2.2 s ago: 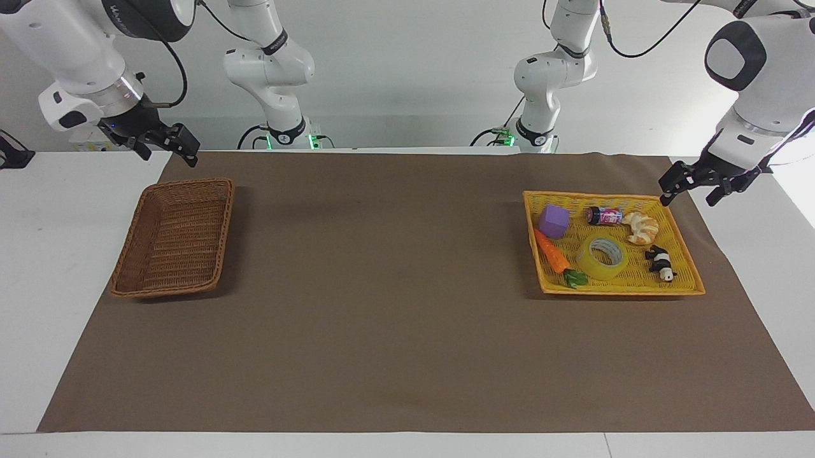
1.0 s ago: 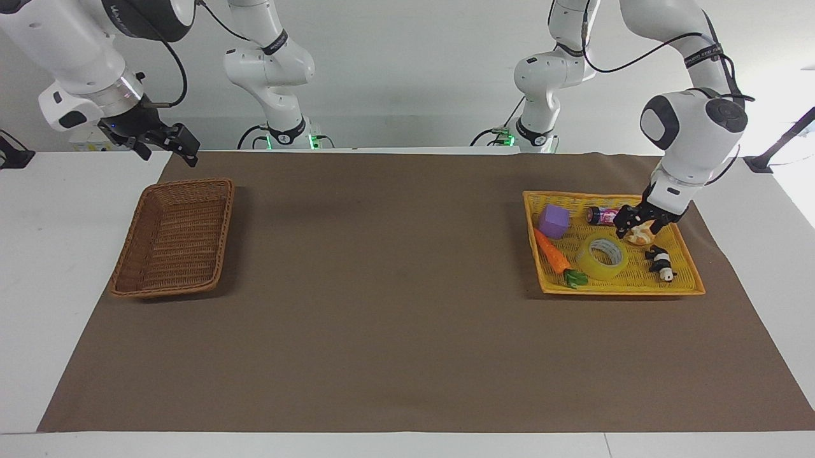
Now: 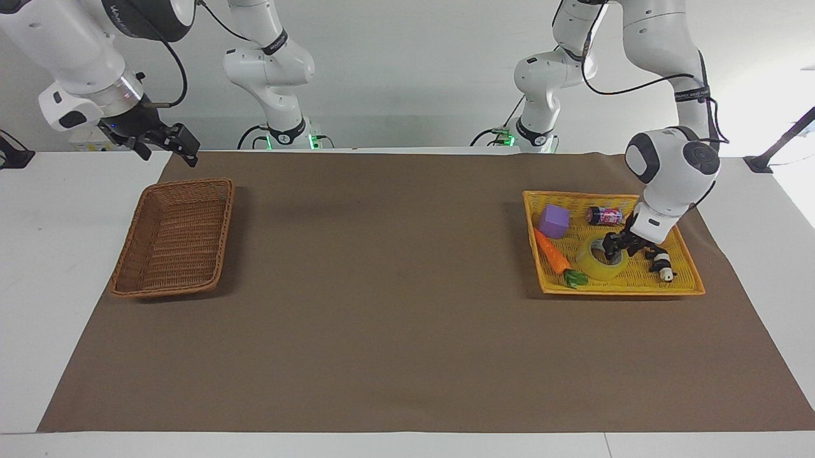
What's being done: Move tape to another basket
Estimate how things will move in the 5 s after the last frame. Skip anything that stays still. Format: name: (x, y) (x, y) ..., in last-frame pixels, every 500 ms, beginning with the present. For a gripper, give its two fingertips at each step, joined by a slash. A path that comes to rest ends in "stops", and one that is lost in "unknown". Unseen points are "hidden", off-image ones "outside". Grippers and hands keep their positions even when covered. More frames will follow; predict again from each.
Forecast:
yellow tape roll: (602, 257) (602, 257) (602, 257) (602, 255) (610, 248) (578, 239) (509, 231) (465, 225) stops
robot's left gripper: (609, 258)/(630, 255) (604, 256)/(621, 253) (604, 256)/(621, 253) (607, 256)/(617, 254) (613, 254)/(620, 252) (615, 242)/(623, 240) (516, 231)/(524, 229) (477, 231)/(484, 229) stops
robot's right gripper: (150, 157)/(193, 163) (150, 157)/(193, 163) (150, 157)/(193, 163) (150, 157)/(193, 163) (150, 157)/(193, 163) (150, 157)/(193, 163) (150, 157)/(193, 163) (150, 156)/(193, 163) (186, 168)/(226, 163) (267, 192)/(294, 170) (354, 235)/(377, 211)

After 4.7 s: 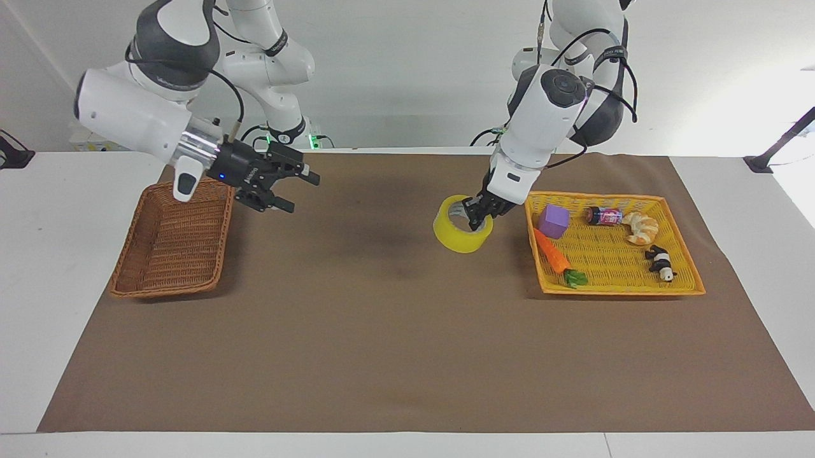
yellow tape roll: (462, 224) (463, 224) (465, 225) (466, 225) (466, 225) (467, 225) (467, 225) (465, 227) (457, 232) (391, 244) (223, 229)
robot's left gripper: (474, 229)/(481, 228) (474, 229)/(481, 227) (475, 230)/(483, 228) (477, 230)/(484, 228) (477, 230)/(484, 228) (478, 231)/(485, 229) (478, 231)/(485, 229) (472, 228)/(494, 222) (521, 197)/(553, 188) (616, 200)/(646, 191) (688, 189)/(723, 182)
robot's right gripper: (296, 208)/(320, 183) (378, 241)/(399, 219) (418, 234)/(440, 213) (433, 230)/(454, 212) (437, 227)/(458, 209) (441, 227)/(458, 212) (445, 225)/(458, 214) (444, 226)/(456, 216) (438, 230)/(451, 220) (340, 246)/(348, 235) (201, 227)/(208, 216)

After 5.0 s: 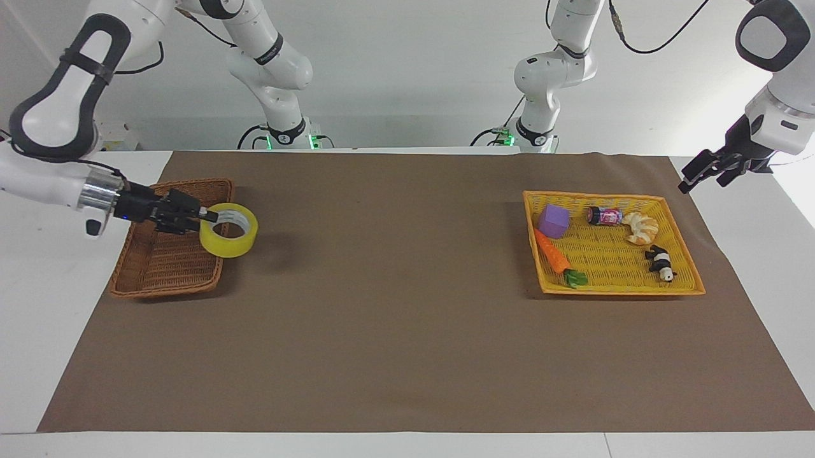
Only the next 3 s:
yellow tape roll: (228, 230) (181, 218) (189, 223) (192, 226) (183, 231) stops
robot's left gripper: (686, 190)/(721, 183) (683, 189)/(720, 183) (682, 189)/(719, 183) (676, 195)/(716, 190) (660, 191)/(703, 187) stops
robot's right gripper: (212, 229)/(218, 219) (165, 216)/(172, 206) (173, 222)/(181, 212) (177, 225)/(185, 216) (148, 229)/(169, 212) (125, 215)/(161, 203) (138, 176)/(184, 175)

